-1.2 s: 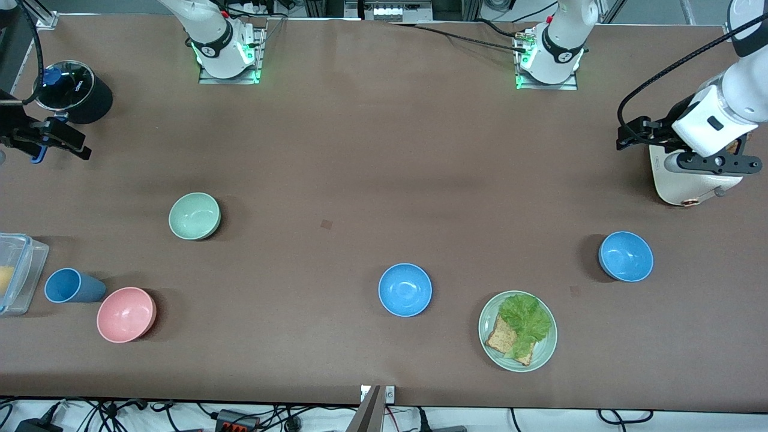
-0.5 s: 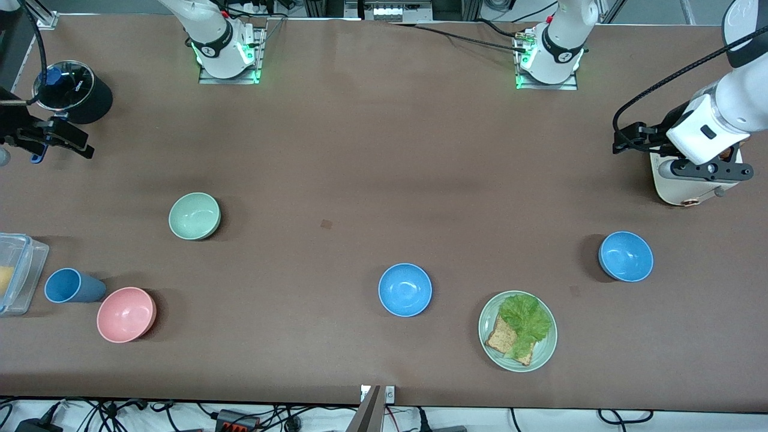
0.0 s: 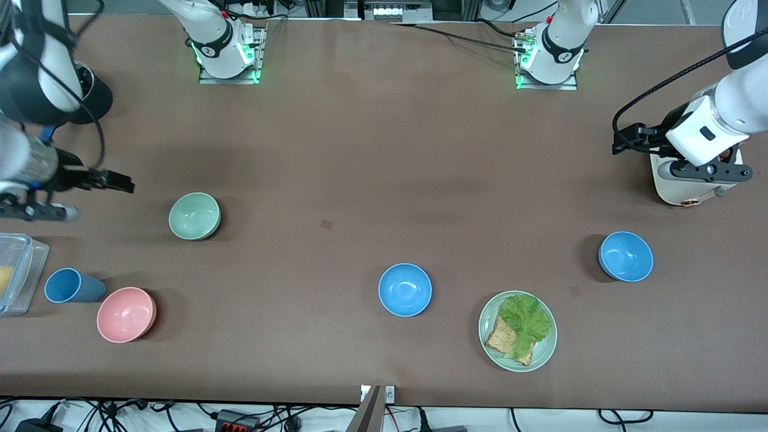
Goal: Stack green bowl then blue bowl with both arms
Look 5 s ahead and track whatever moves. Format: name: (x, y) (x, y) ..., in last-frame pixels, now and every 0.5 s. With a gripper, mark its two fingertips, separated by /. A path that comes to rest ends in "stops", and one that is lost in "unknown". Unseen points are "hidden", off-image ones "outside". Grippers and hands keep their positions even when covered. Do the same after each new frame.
green bowl: (194, 216) (194, 216) (194, 216) (195, 215) (215, 215) (296, 206) (365, 187) (382, 176) stops
blue bowl: (625, 257) (625, 257) (625, 257) (625, 257) (625, 257) (625, 257) (625, 257) (625, 257) (616, 249) (571, 228) (504, 202)
robot's left gripper: (615, 150)/(658, 153) (614, 150)/(657, 153) (613, 150)/(656, 153) (613, 151)/(655, 154) (628, 166)/(669, 168) (660, 221)/(695, 223) (642, 244)/(674, 246) (635, 254)/(661, 256) (630, 251)/(643, 253) (626, 227)/(628, 228) (551, 188)/(553, 188)
robot's right gripper: (93, 186)/(131, 189) (140, 215)/(173, 218) (155, 215)/(184, 217) (168, 210)/(187, 212) (184, 215)/(186, 215) (271, 207)/(273, 207) (345, 186)/(347, 185) (363, 172)/(364, 172) (357, 174)/(370, 176) (288, 196)/(326, 202) (205, 220)/(245, 229)

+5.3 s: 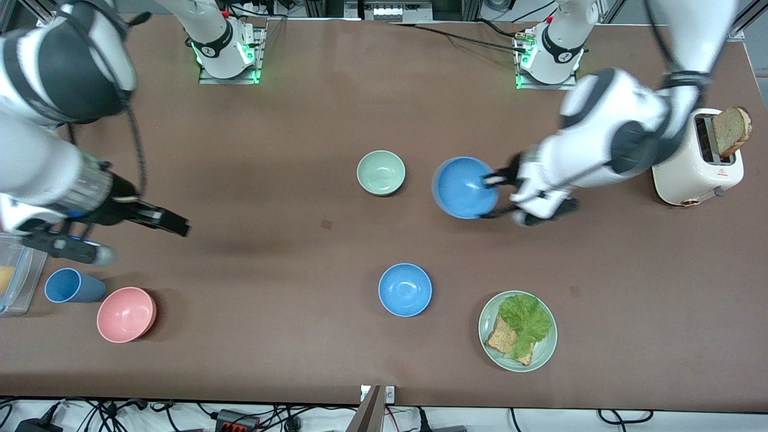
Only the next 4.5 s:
blue bowl: (464, 187) (393, 173) (381, 169) stops
robot's left gripper: (487, 180)/(489, 179) (409, 164)/(410, 163) (400, 161)/(401, 160) (402, 162)/(403, 162) (400, 164)/(409, 162) (449, 188)/(461, 185) (549, 208)/(579, 212) (615, 206)/(654, 212) (651, 178)/(691, 175) (628, 173)/(672, 169)
robot's right gripper: (145, 219)/(185, 231) (40, 202)/(85, 208) (25, 184)/(74, 187) (43, 161)/(89, 164) (46, 159)/(92, 161) (39, 161)/(86, 164) stops

